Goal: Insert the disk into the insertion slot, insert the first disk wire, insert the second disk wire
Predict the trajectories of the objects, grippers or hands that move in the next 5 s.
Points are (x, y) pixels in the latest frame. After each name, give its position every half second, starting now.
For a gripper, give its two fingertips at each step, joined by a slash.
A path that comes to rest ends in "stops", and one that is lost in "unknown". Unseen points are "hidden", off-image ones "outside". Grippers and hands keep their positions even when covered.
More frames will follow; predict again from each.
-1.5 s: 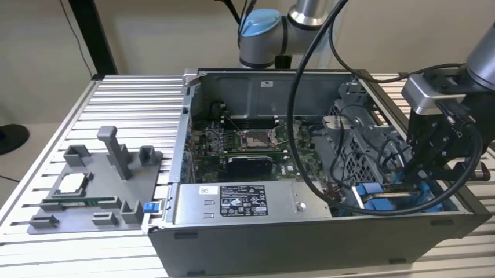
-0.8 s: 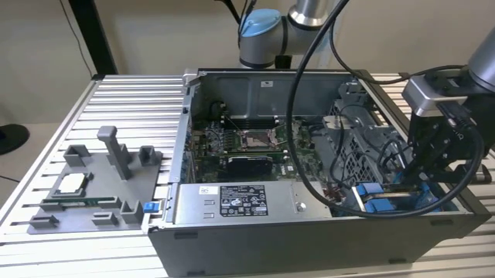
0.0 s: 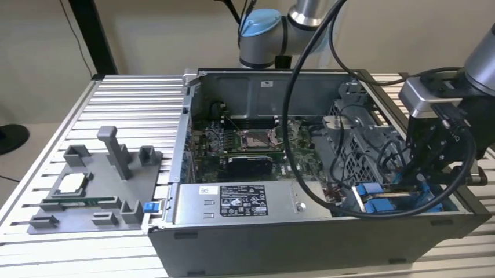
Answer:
gripper: (408, 179)/(408, 179) (408, 179)/(408, 179) (408, 179)/(408, 179) (408, 180)/(408, 180) (408, 180)/(408, 180) (407, 182)/(407, 182) (405, 183)/(405, 183) (408, 180)/(408, 180) (412, 173)/(412, 173) (418, 167)/(418, 167) (423, 165)/(423, 165)

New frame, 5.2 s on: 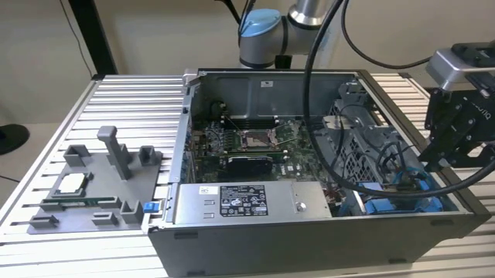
gripper: (426, 164)/(426, 164) (433, 159)/(433, 159) (438, 156)/(438, 156) (443, 154)/(443, 154) (446, 152)/(446, 152) (440, 151)/(440, 151) (440, 149)/(440, 149) (441, 151)/(441, 151) (431, 127)/(466, 169) (429, 127)/(463, 168) (428, 129)/(462, 170)

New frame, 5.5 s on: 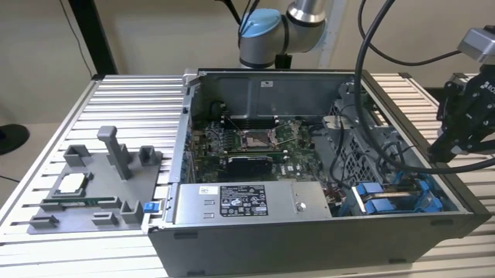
black disk power cable: (408, 154) (408, 154) (408, 154) (408, 154) (406, 152) (403, 151) (401, 150) (398, 149) (394, 148) (390, 148) (387, 149)
gripper: (427, 131)/(461, 172) (426, 132)/(460, 173) (426, 131)/(460, 172) (435, 156)/(435, 156) (435, 156)/(435, 156) (434, 154)/(434, 154) (428, 152)/(428, 152) (420, 150)/(420, 150) (411, 149)/(411, 149) (405, 150)/(405, 150) (406, 150)/(406, 150)

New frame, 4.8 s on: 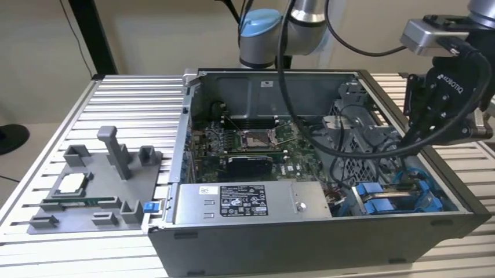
black disk power cable: (387, 148) (386, 150) (385, 151) (384, 153) (382, 154) (382, 156) (383, 158) (383, 161) stops
gripper: (405, 150)/(405, 150) (404, 151)/(404, 151) (399, 152)/(399, 152) (397, 155)/(397, 155) (399, 159)/(399, 159) (400, 163)/(400, 163) (398, 165)/(398, 165) (398, 167)/(398, 167) (398, 169)/(398, 169) stops

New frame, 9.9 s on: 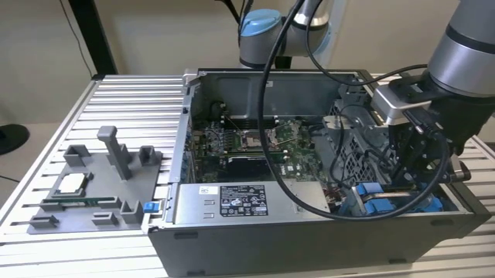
gripper: (397, 179)/(397, 179) (397, 179)/(397, 179) (397, 179)/(397, 179) (397, 179)/(397, 179) (397, 179)/(397, 179) (397, 180)/(397, 180) (396, 182)/(396, 182) (395, 183)/(395, 183) (384, 157)/(414, 202) (388, 149)/(421, 195) (395, 139)/(430, 185)

